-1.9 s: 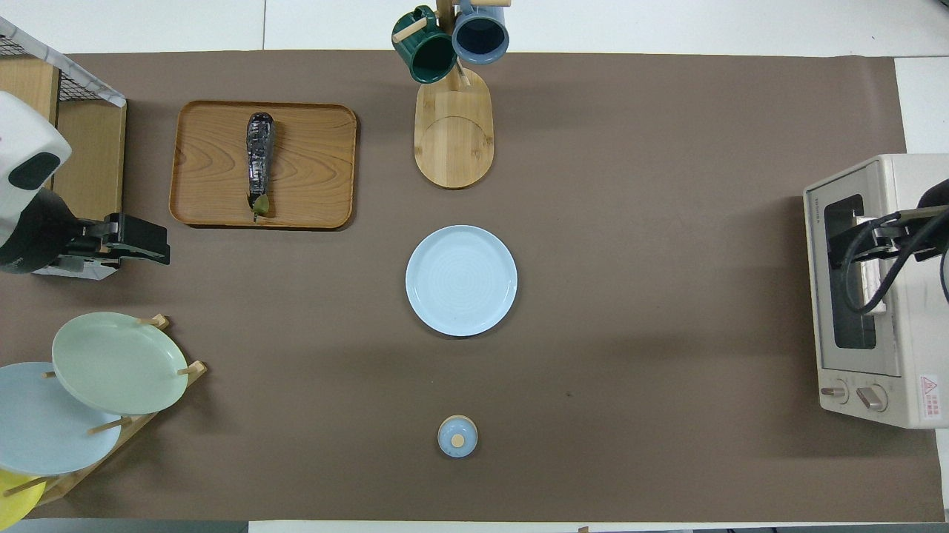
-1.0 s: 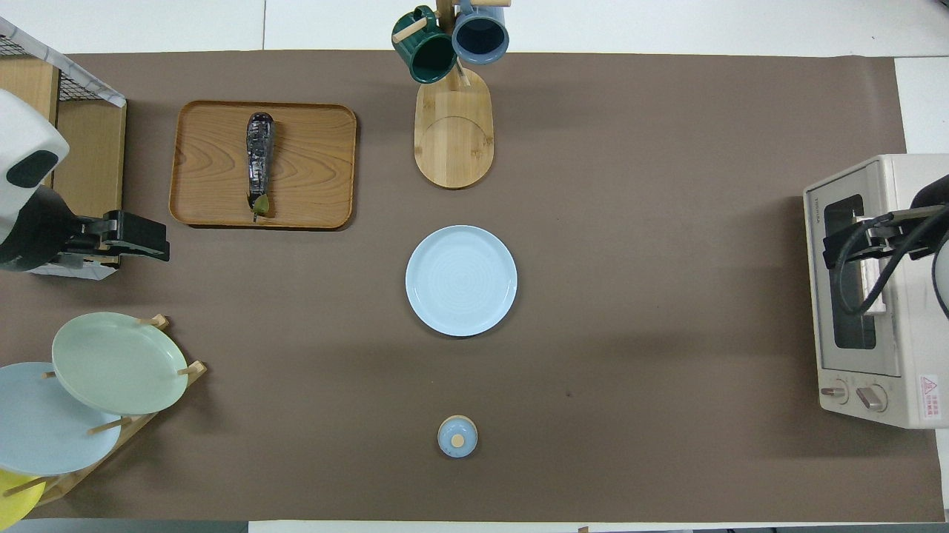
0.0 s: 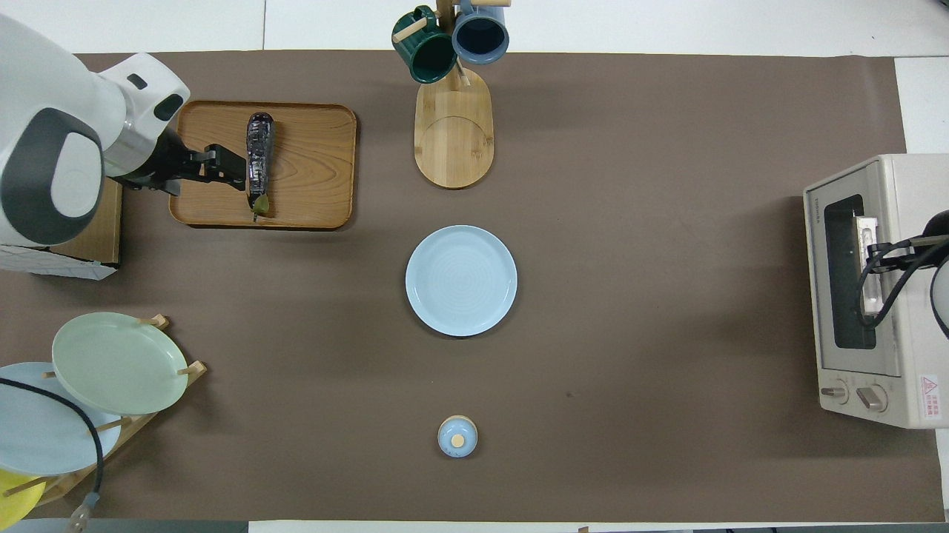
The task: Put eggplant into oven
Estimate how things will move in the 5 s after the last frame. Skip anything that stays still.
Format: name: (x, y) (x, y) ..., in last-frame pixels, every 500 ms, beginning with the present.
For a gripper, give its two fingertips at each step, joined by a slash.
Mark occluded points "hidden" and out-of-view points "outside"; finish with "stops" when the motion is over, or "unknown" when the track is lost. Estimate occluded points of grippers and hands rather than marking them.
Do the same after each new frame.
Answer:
dark purple eggplant: (259, 164) (259, 164) (259, 164) (255, 164) (250, 163) (306, 189) (412, 246) (460, 281) (467, 281) stops
oven door with glass window: (854, 271) (853, 271) (825, 272) (782, 275) (774, 277) stops
robot's left gripper: (237, 179)/(177, 185) (270, 168)/(220, 164) (270, 164)/(223, 158) (259, 166)/(243, 164) (263, 161)/(247, 160) (291, 183)/(273, 184) (430, 251)/(412, 252) (459, 280)/(442, 280) (444, 257)/(392, 261) (265, 183)/(203, 193) (202, 209)/(131, 215)
robot's right gripper: (874, 265)/(874, 265) (865, 268)/(864, 268) (822, 270)/(821, 270) (731, 272)/(730, 272) (705, 272)/(705, 272) (695, 257)/(694, 257) (708, 259)/(680, 264) (714, 257)/(671, 264) (696, 250)/(653, 260) (541, 253)/(491, 265) (438, 250)/(394, 262)

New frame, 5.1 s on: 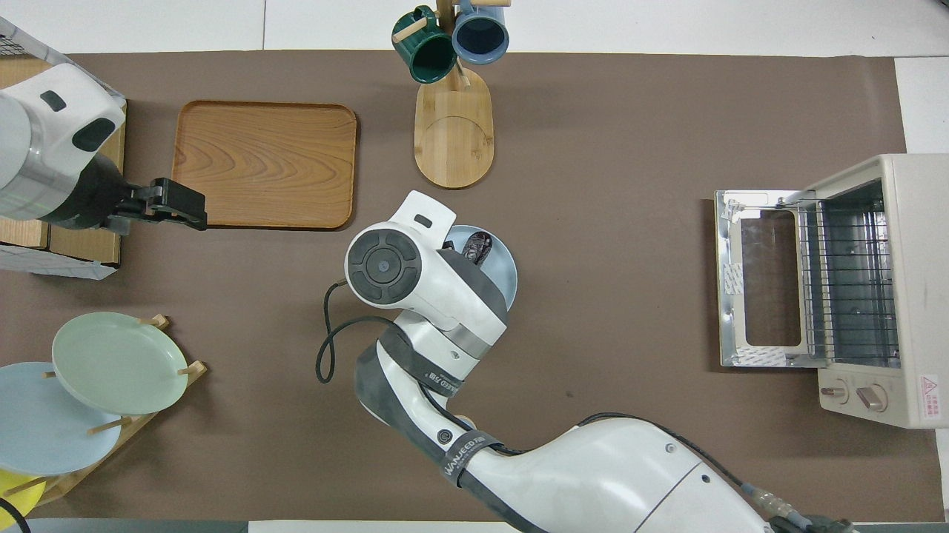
dark purple eggplant: (469, 281) (465, 279) (453, 276) (488, 259) (589, 227) hidden hidden hidden hidden hidden (856, 269)
light blue plate: (461, 280) (460, 278) (458, 277) (486, 262) (584, 227) hidden hidden hidden hidden hidden (854, 268)
robot's left gripper: (197, 218)/(125, 223) (187, 256)/(112, 259) (156, 262)/(77, 266) (149, 250)/(68, 253) stops
robot's right gripper: (432, 254)/(390, 266) (406, 276)/(380, 286) (410, 281)/(393, 288) (419, 277)/(417, 277) (524, 232)/(523, 232) (691, 234)/(689, 234) (760, 252)/(758, 252) (808, 257)/(806, 258) (789, 274)/(787, 274) (785, 270)/(768, 272) (665, 260)/(664, 260)

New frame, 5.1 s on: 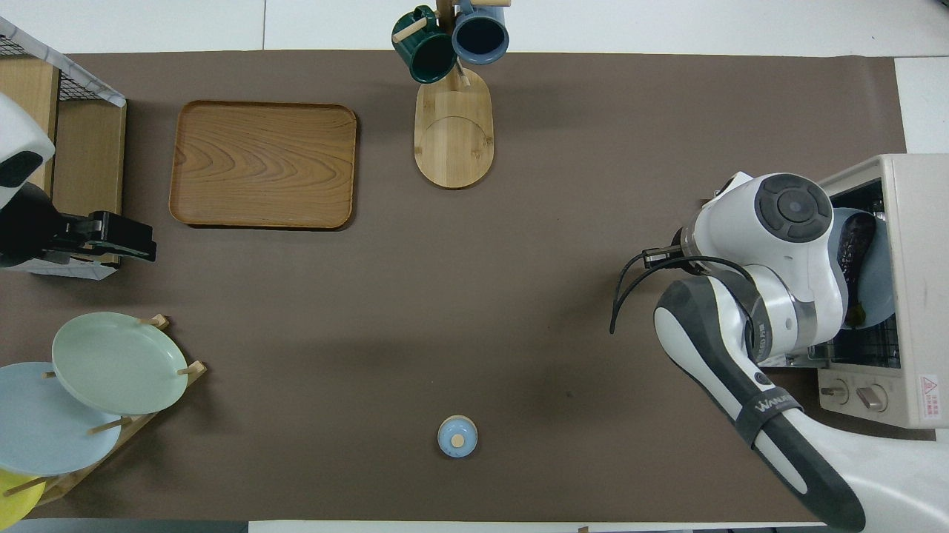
oven door with glass window: (770, 278) (770, 278) (770, 278) (771, 277) (805, 273) (840, 271) (854, 271) stops
robot's right gripper: (667, 261)/(667, 261) (698, 267)/(697, 267) (709, 272)/(708, 272) (712, 271)/(712, 271) (778, 245)/(777, 245) (869, 241)/(869, 241) (853, 254)/(853, 254) (843, 259)/(830, 263) (888, 259)/(827, 271) (892, 246)/(814, 256) (916, 247)/(836, 253)

